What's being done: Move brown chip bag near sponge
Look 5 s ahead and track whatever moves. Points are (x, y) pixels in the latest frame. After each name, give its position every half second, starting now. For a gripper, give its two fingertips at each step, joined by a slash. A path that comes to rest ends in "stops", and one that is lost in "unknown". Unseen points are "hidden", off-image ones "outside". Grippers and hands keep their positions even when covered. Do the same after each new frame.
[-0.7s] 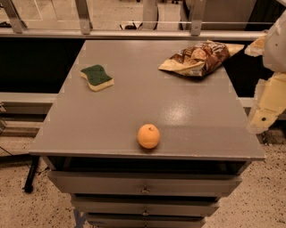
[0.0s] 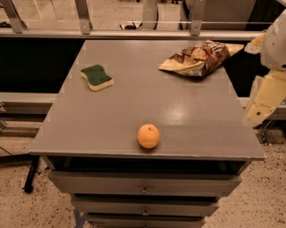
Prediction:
brown chip bag: (200, 59) (200, 59) (200, 59) (200, 59) (200, 59) (200, 59) (199, 58) (198, 57) (197, 54) stops
robot gripper with yellow fingers: (246, 123)/(246, 49) (229, 103)/(239, 42) (216, 87)/(231, 38) (207, 78)/(225, 37) (206, 78)/(225, 37) (199, 76)/(217, 39) (193, 73)/(209, 41) (188, 71)/(203, 43) (191, 64)/(200, 46) (195, 59)/(199, 49) (194, 57)/(198, 49)

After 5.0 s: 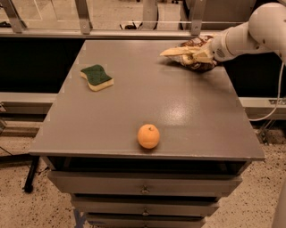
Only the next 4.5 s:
brown chip bag: (195, 53) (184, 45) (166, 45) (145, 50) (132, 58) (131, 65) (132, 70) (134, 73) stops
robot gripper with yellow fingers: (194, 57)/(198, 49) (185, 43)/(189, 35) (168, 41)/(172, 34) (150, 47)/(154, 39) (141, 54)/(144, 46) (140, 61)/(143, 52) (142, 69)/(143, 54) (146, 82)/(147, 47) (161, 84)/(167, 33) (183, 77)/(196, 21)

